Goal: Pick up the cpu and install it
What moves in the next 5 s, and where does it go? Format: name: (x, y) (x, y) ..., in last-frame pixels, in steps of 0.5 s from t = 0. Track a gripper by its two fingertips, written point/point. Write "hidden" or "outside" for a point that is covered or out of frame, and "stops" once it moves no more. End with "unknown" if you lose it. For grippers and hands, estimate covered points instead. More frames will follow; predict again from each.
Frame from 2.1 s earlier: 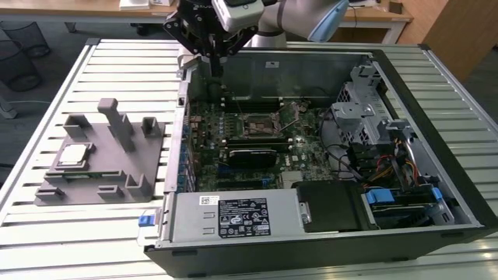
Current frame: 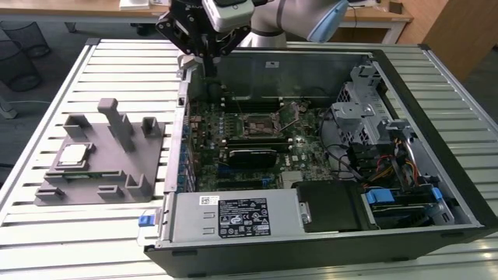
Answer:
gripper: (211, 79)/(211, 79) (208, 80)/(207, 80) (205, 80)/(204, 80) (202, 80)/(202, 80) (200, 80)/(200, 80) (198, 80)/(197, 80) (195, 80)/(195, 80) (192, 80)/(192, 80) (190, 81)/(189, 81) (187, 81)/(186, 81) (184, 81)/(183, 81)

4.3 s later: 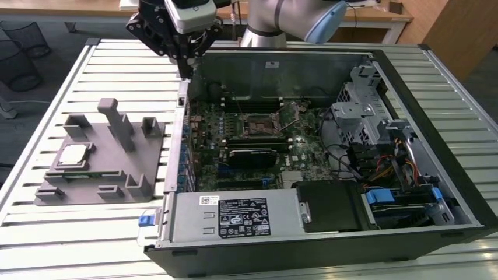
gripper: (188, 81)/(187, 81) (185, 81)/(184, 81) (182, 81)/(182, 81) (179, 81)/(179, 81) (176, 81)/(176, 81) (173, 82)/(173, 82) (170, 82)/(170, 82) (167, 82)/(166, 82) (161, 82)/(161, 82) (157, 82)/(157, 82) (153, 82)/(153, 82)

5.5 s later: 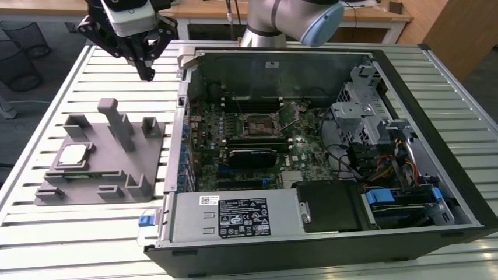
gripper: (150, 83)/(149, 83) (146, 83)/(146, 83) (142, 83)/(142, 83) (139, 83)/(138, 83) (135, 84)/(134, 84) (130, 84)/(130, 84) (124, 84)/(124, 84) (119, 84)/(119, 84) (114, 84)/(113, 84) (108, 85)/(108, 85) (102, 85)/(102, 85)

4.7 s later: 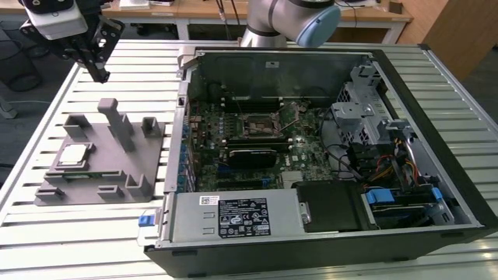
gripper: (106, 85)/(105, 85) (100, 85)/(100, 85) (95, 85)/(95, 85) (89, 86)/(89, 86) (84, 86)/(83, 86) (78, 86)/(78, 86) (72, 87)/(72, 87) (67, 87)/(66, 87) (62, 87)/(62, 87) (58, 88)/(58, 88) (52, 89)/(52, 89)

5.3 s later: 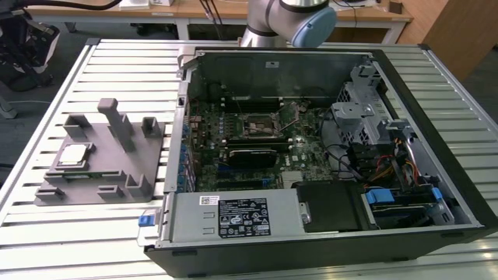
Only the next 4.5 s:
gripper: (49, 89)/(48, 89) (45, 89)/(45, 89) (44, 90)/(44, 90) (44, 91)/(44, 91) (44, 93)/(44, 93) (45, 94)/(45, 94) (46, 95)/(46, 95) (47, 96)/(47, 96) stops

